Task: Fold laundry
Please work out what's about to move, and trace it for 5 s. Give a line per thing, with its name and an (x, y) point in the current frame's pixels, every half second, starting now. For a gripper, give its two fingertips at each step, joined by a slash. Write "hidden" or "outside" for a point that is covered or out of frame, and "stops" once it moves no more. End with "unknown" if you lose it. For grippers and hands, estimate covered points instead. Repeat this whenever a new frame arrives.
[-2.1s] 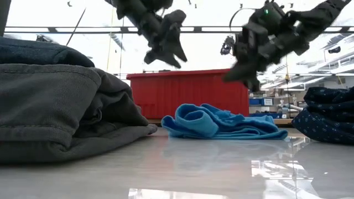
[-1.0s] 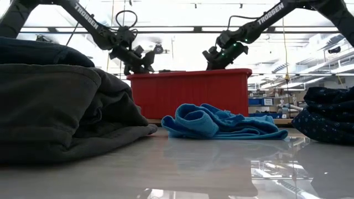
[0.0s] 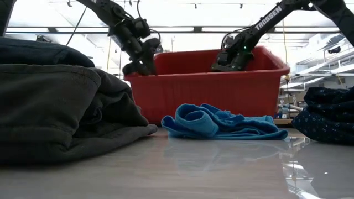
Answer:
red plastic bin: (207, 90) (217, 82) (218, 86) (219, 89) stops
bright blue garment: (222, 123) (222, 123) (222, 123) (222, 123) (222, 123) (222, 123) (222, 123) (222, 123) (225, 123) (228, 123) (228, 108)
robot's left gripper: (153, 87)/(158, 83) (153, 87)/(158, 83) (162, 68)/(166, 63) (171, 45)/(176, 39) (150, 47)/(156, 41) (123, 23)/(132, 13) (96, 29)/(110, 16) (119, 29)/(128, 15) (114, 16)/outside (114, 17)/outside (124, 28)/(132, 12)
robot's right gripper: (216, 100)/(217, 100) (218, 99)/(218, 99) (212, 81)/(213, 81) (201, 87)/(202, 87) (190, 93)/(190, 93) (184, 87)/(184, 87) (194, 35)/(195, 39) (195, 32)/(195, 42) (194, 99)/(188, 105) (202, 149)/(203, 146) (196, 104)/(196, 105)

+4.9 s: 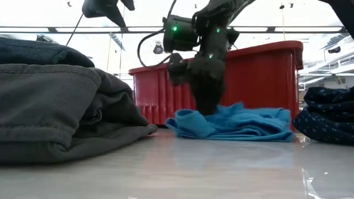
bright blue garment: (231, 123) (215, 52) (232, 65) hidden hidden hidden hidden hidden hidden hidden hidden
navy patterned shirt: (331, 116) (331, 116) (331, 116) (331, 116) (331, 116) (331, 116) (331, 116) (331, 117) (331, 120) (333, 110) (325, 106)
robot's left gripper: (123, 26)/(131, 9) (131, 36)/(140, 24) (144, 43)/(155, 32) (148, 48)/(159, 39) (148, 52)/(158, 43) (161, 43)/(166, 34) (170, 32)/(173, 22) (171, 30)/(172, 18) (170, 32)/(172, 21) (173, 31)/(176, 20) (172, 33)/(176, 22)
robot's right gripper: (200, 129)/(200, 130) (198, 24)/(198, 26) (225, 64)/(226, 65) (237, 108)/(238, 110) (230, 93)/(238, 95) (240, 21)/(240, 33) outside/(311, 1) outside/(328, 80) outside/(322, 137) outside (297, 86)/(294, 88)

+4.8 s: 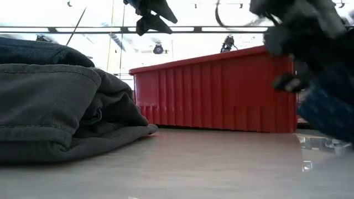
navy patterned shirt: (335, 104) (311, 110) (287, 116) (283, 116) (285, 116) (221, 72) (219, 32) hidden hidden hidden hidden
robot's left gripper: (172, 32)/(176, 22) (171, 34)/(176, 24) (171, 35)/(175, 25) (168, 39)/(172, 30) (168, 50)/(173, 41) (171, 48)/(177, 40) (169, 50)/(175, 43) (171, 49)/(178, 41) (166, 53)/(173, 47) (154, 60)/(161, 55) (151, 54)/(158, 47)
robot's right gripper: (353, 115)/(348, 117) (247, 101)/(246, 102) (225, 79)/(209, 95) (238, 152)/(210, 149) (223, 144)/(221, 144) (201, 35)/(201, 38) outside/(208, 0) (233, 41)/(234, 42) (236, 80)/(236, 81) (232, 105)/(234, 109) (221, 68)/(227, 73)

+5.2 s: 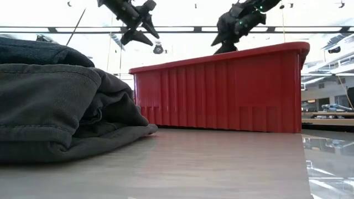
plain dark blue garment: (40, 56) (40, 56) (40, 56) (40, 56) (36, 55) (32, 54) (33, 56) (33, 57) (31, 58) (29, 59) (48, 44)
robot's left gripper: (153, 45)/(159, 38) (146, 39)/(154, 30) (103, 45)/(110, 37) (25, 30)/(23, 11) outside outside outside outside outside outside (37, 2)/(37, 1)
robot's right gripper: (211, 46)/(213, 55) (189, 28)/(189, 34) (170, 8)/(171, 21) (101, 21)/(111, 43) (77, 80)/(93, 100) (80, 32)/(94, 57) (75, 34)/(86, 52) (72, 54)/(88, 67) (76, 60)/(96, 76) (70, 55)/(92, 73) outside/(111, 6)

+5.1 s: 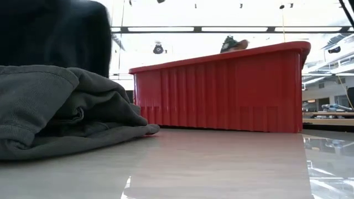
plain dark blue garment: (53, 40) (70, 46) (88, 40) (130, 38) (176, 27) hidden hidden hidden hidden hidden hidden
robot's left gripper: (55, 7)/(55, 7) (88, 22)/(88, 22) outside outside (109, 13)/(110, 10) (124, 45)/(127, 43) (123, 49)/(127, 46) (111, 53)/(115, 51) (104, 50)/(105, 48) (104, 29)/(101, 25) outside
robot's right gripper: outside outside/(112, 6) (100, 15)/(110, 29) (133, 21)/(134, 22) (176, 14)/(176, 15) (180, 69)/(181, 70) (185, 99)/(189, 105) (196, 80)/(203, 84) (170, 36)/(177, 44) outside/(152, 11) outside

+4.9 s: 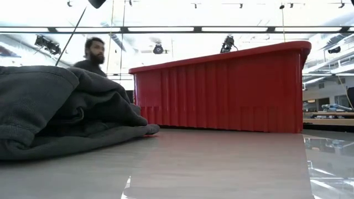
gray trousers: (62, 112) (62, 112) (62, 112) (62, 112) (62, 112) (81, 115) (113, 119) (134, 118) stops
teal patterned shirt: hidden hidden hidden hidden hidden hidden (44, 86) (64, 85) (62, 85) (65, 87) (61, 81)
robot's left gripper: outside (94, 16)/(87, 6) (71, 38)/(63, 30) (49, 62)/(43, 55) (13, 92)/(7, 88) (12, 128)/(1, 126) (96, 121)/(91, 118) (94, 83)/(88, 76) (49, 75)/(49, 62) (44, 123)/(58, 90) (29, 93)/(41, 49)
robot's right gripper: outside outside outside/(97, 25) (89, 27)/(110, 51) (114, 77)/(132, 91) (106, 57)/(126, 75) (140, 68)/(167, 86) (161, 84)/(184, 96) (150, 48)/(167, 62) (151, 38)/(166, 52) (149, 35)/(164, 49)

